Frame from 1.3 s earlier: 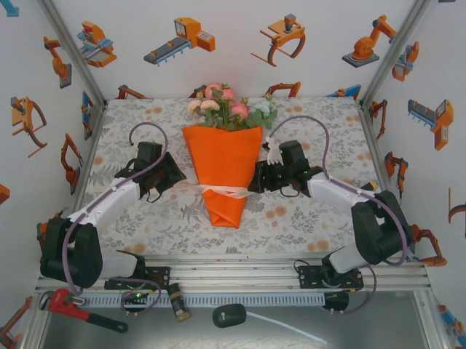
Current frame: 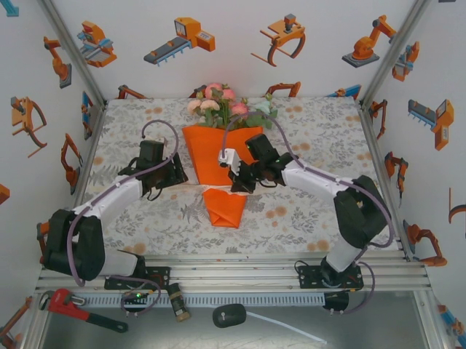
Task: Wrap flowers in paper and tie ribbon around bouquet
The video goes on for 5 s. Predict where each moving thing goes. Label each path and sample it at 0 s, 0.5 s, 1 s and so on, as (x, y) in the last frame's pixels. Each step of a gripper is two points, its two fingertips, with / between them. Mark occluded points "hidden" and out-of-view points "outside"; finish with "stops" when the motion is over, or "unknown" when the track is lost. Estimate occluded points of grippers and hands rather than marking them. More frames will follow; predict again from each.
flower bouquet in orange paper: (226, 148) (228, 147) (229, 146) (230, 145) (229, 144) (224, 138) (213, 139) (208, 142) (207, 142) (222, 142) (226, 140)
cream ribbon: (213, 188) (216, 186) (220, 184) (224, 182) (220, 181) (206, 177) (204, 180) (195, 182) (194, 182) (200, 183) (200, 184)
robot's left gripper: (169, 171)/(183, 167) (185, 172)/(199, 175) (200, 165)/(210, 181) (212, 178)/(214, 184) (202, 170)/(202, 170) (165, 173)/(165, 173) (133, 182)/(133, 182) (152, 173)/(152, 173) (159, 175)/(159, 175) (161, 175)/(161, 175) (162, 181)/(162, 181)
robot's right gripper: (225, 185)/(225, 185) (231, 172)/(231, 172) (234, 168)/(234, 168) (235, 167)/(235, 167) (245, 163)/(245, 163) (272, 163)/(272, 163) (327, 175)/(327, 175) (231, 163)/(245, 157) (195, 183)/(203, 171) (217, 178)/(217, 178) (262, 174)/(262, 174)

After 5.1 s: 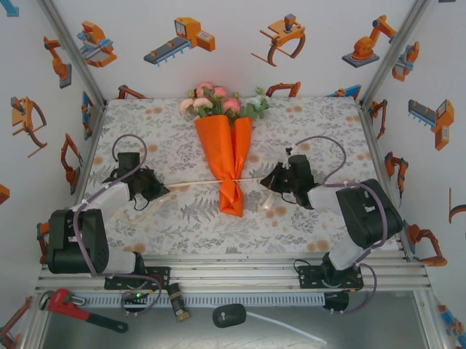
cream ribbon: (200, 184) (207, 182) (214, 180) (221, 177) (221, 180) (221, 180) (221, 180) (223, 178) stops
robot's left gripper: (159, 182)/(159, 182) (170, 171)/(170, 171) (208, 144)/(208, 144) (212, 145)/(213, 145) (211, 144)/(212, 144) (210, 145)/(211, 145) (210, 146)/(210, 146) (210, 143)/(210, 143) (223, 160)/(223, 160) (223, 161)/(223, 161) (224, 154)/(224, 154)
robot's right gripper: (269, 173)/(269, 173) (271, 165)/(271, 165) (250, 153)/(250, 153) (249, 154)/(254, 154) (253, 169)/(264, 169) (266, 186)/(277, 188) (269, 191)/(273, 192) (272, 153)/(272, 153) (241, 142)/(241, 142) (206, 147)/(212, 145) (236, 148)/(244, 146)

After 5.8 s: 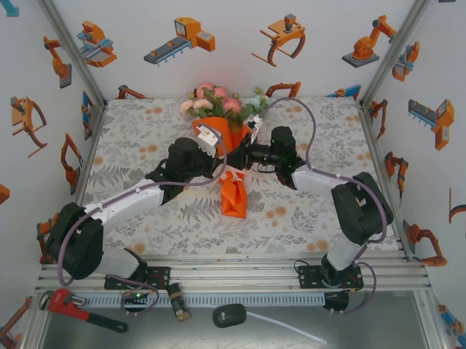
robot's left gripper: (224, 152)/(224, 152) (194, 139)/(203, 140) (209, 155)/(218, 154) (210, 166)/(220, 167) (210, 171)/(217, 171) (209, 174)/(217, 174) (209, 173)/(209, 173) (196, 154)/(196, 154) (219, 166)/(219, 166) (229, 174)/(239, 171) (199, 152)/(210, 147)
robot's right gripper: (224, 149)/(226, 147) (233, 154)/(233, 154) (236, 174)/(236, 174) (235, 177)/(235, 177) (235, 177)/(235, 177) (235, 177)/(235, 177) (235, 175)/(235, 175) (234, 152)/(234, 152) (234, 150)/(234, 150) (235, 153)/(235, 153) (231, 156)/(231, 156)

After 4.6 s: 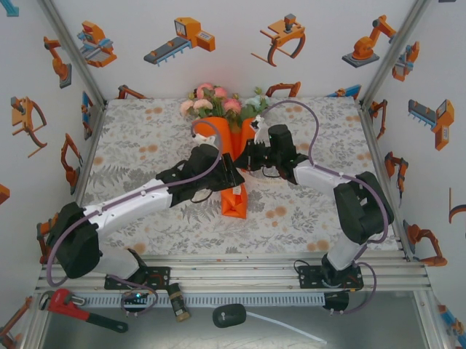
cream ribbon: (230, 180) (220, 179) (218, 179) (218, 179) (218, 179) (218, 179) (218, 179) (218, 179) (219, 176) (221, 174) (228, 179)
robot's left gripper: (228, 170)/(239, 167) (194, 153)/(205, 146) (196, 156)/(206, 149) (186, 172)/(194, 169) (198, 168)/(205, 167) (198, 159)/(198, 159) (196, 165)/(204, 167) (204, 163)/(211, 165) (203, 157)/(203, 157) (189, 153)/(189, 153) (229, 182)/(229, 182)
robot's right gripper: (235, 153)/(235, 153) (227, 159)/(227, 159) (225, 163)/(225, 163) (226, 163)/(226, 163) (226, 163)/(226, 163) (226, 164)/(226, 164) (226, 164)/(226, 164) (226, 164)/(226, 164) (227, 164)/(227, 164) (228, 157)/(228, 157) (229, 154)/(229, 154)

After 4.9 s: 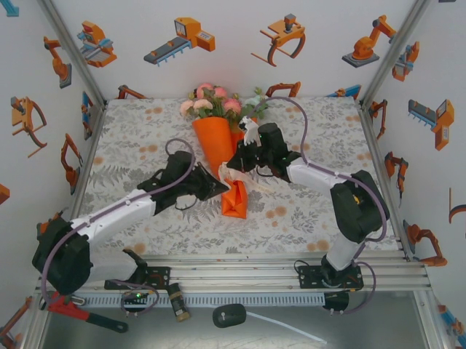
robot's left gripper: (219, 178)/(219, 178) (245, 178)/(245, 177) (235, 176)/(244, 172) (189, 156)/(198, 148) (209, 168)/(218, 161) (212, 163)/(219, 155) (219, 158)/(219, 158) (218, 159)/(218, 159) (210, 152)/(210, 152) (200, 154)/(200, 154) (196, 159)/(196, 159)
robot's right gripper: (228, 154)/(228, 154) (230, 153)/(230, 153) (231, 152)/(231, 152) (228, 169)/(228, 169) (226, 167)/(226, 167) (225, 159)/(225, 159) (223, 163)/(225, 160) (230, 185)/(239, 177) (234, 185)/(234, 185) (235, 186)/(235, 186) (227, 168)/(231, 165)

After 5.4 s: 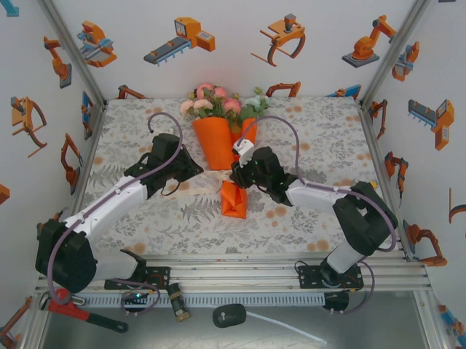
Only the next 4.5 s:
robot's left gripper: (196, 159)/(196, 159) (175, 164)/(186, 160) (206, 140)/(216, 143) (189, 143)/(199, 142) (158, 161)/(168, 153) (158, 161)/(168, 153) (189, 133)/(196, 130) (227, 149)/(232, 152) (227, 160)/(232, 164) (229, 163)/(231, 165)
robot's right gripper: (228, 168)/(234, 164) (228, 170)/(233, 165) (228, 172)/(229, 172) (219, 177)/(224, 171) (203, 180)/(208, 169) (207, 179)/(207, 179) (215, 169)/(215, 169) (223, 191)/(223, 191) stops

